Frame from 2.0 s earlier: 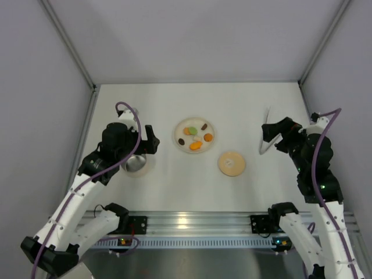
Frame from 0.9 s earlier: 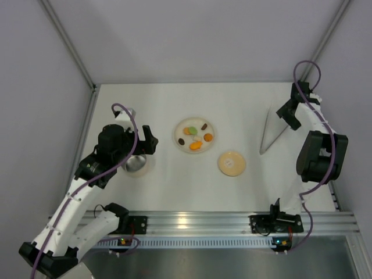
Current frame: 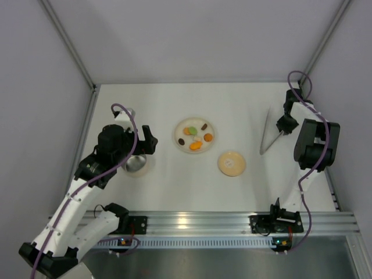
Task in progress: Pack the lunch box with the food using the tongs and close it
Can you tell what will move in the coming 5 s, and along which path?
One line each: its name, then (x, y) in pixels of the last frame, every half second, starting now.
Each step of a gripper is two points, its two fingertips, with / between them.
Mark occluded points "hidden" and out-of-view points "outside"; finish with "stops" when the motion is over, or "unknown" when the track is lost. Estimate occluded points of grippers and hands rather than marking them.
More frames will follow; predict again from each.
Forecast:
metal tongs: (270, 133) (269, 126) (259, 118) (237, 115) (222, 118) (217, 117) (216, 116) (216, 116) (216, 115) (215, 115) (217, 118)
robot's left gripper: (136, 139)/(156, 140) (135, 139)/(156, 139) (168, 135)/(182, 135) (199, 136)/(204, 136) (213, 141)/(217, 145) (217, 138)/(221, 142) (216, 138)/(218, 141) (217, 136)/(218, 138) stops
robot's right gripper: (281, 133)/(284, 135) (280, 136)/(281, 136) (267, 115)/(267, 115) (238, 115)/(238, 115) (223, 116)/(223, 116) (213, 117)/(213, 117) (213, 112)/(213, 113) (211, 112)/(211, 112) stops

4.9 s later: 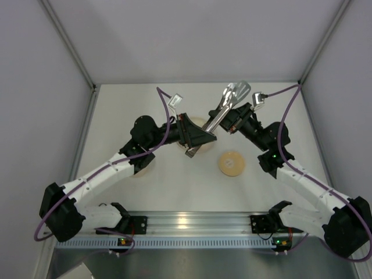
metal tongs: (217, 118) (215, 119) (207, 115) (195, 118) (189, 130) (192, 138) (195, 141) stops
robot's left gripper: (214, 135)/(216, 137) (212, 136)/(215, 138) (208, 136)/(211, 138) (189, 129)/(198, 129) (180, 141)/(190, 142) (186, 146)/(195, 147) (186, 148)/(195, 151) (187, 149)/(197, 152) stops
robot's right gripper: (210, 111)/(210, 112) (215, 110)/(215, 112) (235, 107)/(239, 112) (249, 117)/(257, 122) (246, 132)/(255, 136) (247, 134)/(256, 137) (248, 137)/(256, 141) (248, 139)/(256, 142) (248, 141)/(256, 144) stops

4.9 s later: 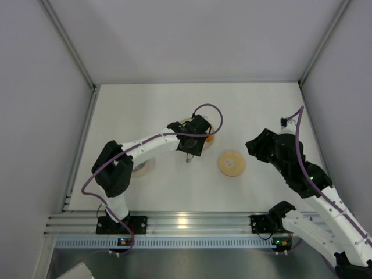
metal tongs: (196, 142) (196, 142) (190, 139) (165, 148) (140, 165) (133, 172) (131, 175) (132, 175) (155, 156) (179, 148) (191, 148)
brown oblong food piece: hidden hidden hidden hidden (145, 140) (137, 146) (134, 149) hidden (140, 167) stops
robot's left gripper: (188, 151)/(197, 153) (191, 152)/(196, 153) (188, 149)/(192, 150) (161, 157)/(166, 157) (137, 177)/(143, 177) (132, 184)/(138, 183) (131, 186)/(137, 185) (129, 187)/(138, 185) (145, 168)/(156, 168) (174, 158)/(184, 160) (183, 159)/(193, 160)
robot's right gripper: (247, 143)/(256, 146) (247, 143)/(256, 146) (248, 143)/(256, 145) (246, 143)/(254, 146) (242, 146)/(250, 148) (240, 147)/(248, 149) stops

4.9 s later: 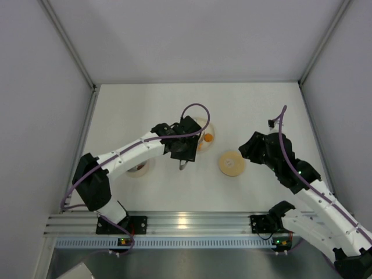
metal tongs: (191, 148) (192, 151) (191, 152) (189, 149) (170, 154) (145, 167) (132, 174) (132, 175) (148, 165) (179, 148) (194, 141)
cream-colored food piece: hidden hidden hidden hidden (164, 139) (152, 144) (138, 151) hidden hidden (133, 169) (133, 169)
robot's left gripper: (182, 159)/(193, 160) (185, 160)/(195, 161) (186, 160)/(193, 161) (186, 158)/(192, 159) (168, 159)/(175, 160) (137, 182)/(144, 182) (130, 187)/(137, 186) (128, 188)/(138, 186) (140, 176)/(150, 176) (176, 155)/(186, 156) (187, 151)/(197, 153)

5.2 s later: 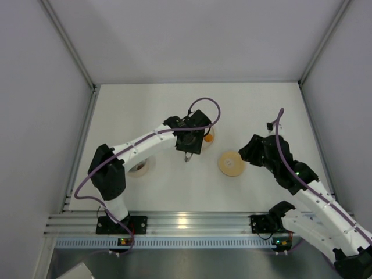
metal tongs: (193, 141) (190, 143) (189, 144) (189, 145) (189, 144) (182, 142) (156, 157) (135, 169) (130, 174) (141, 168) (173, 148)
green round food piece: hidden hidden hidden hidden hidden hidden hidden (143, 149) (140, 162) (138, 165) (138, 165)
robot's left gripper: (185, 150)/(196, 152) (183, 151)/(193, 153) (182, 152)/(192, 154) (183, 153)/(191, 154) (183, 153)/(190, 154) (179, 149)/(186, 150) (154, 165)/(161, 166) (131, 182)/(139, 182) (127, 186)/(137, 185) (130, 183)/(140, 182) (164, 158)/(175, 160)

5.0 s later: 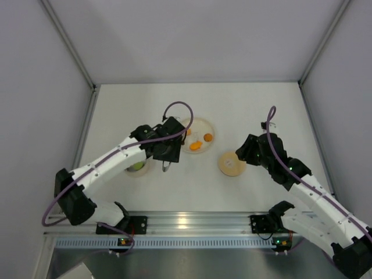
metal tongs: (172, 148) (185, 142) (183, 142) (183, 144) (179, 142) (175, 144) (178, 147) (180, 148) (181, 146) (184, 144) (184, 144)
robot's left gripper: (164, 158)/(175, 160) (177, 152)/(188, 154) (175, 151)/(185, 152) (178, 152)/(185, 153) (176, 149)/(182, 149) (168, 152)/(176, 153) (171, 156)/(180, 158) (172, 156)/(181, 157) (174, 154)/(183, 156) (179, 153)/(186, 154) (178, 152)/(185, 152)

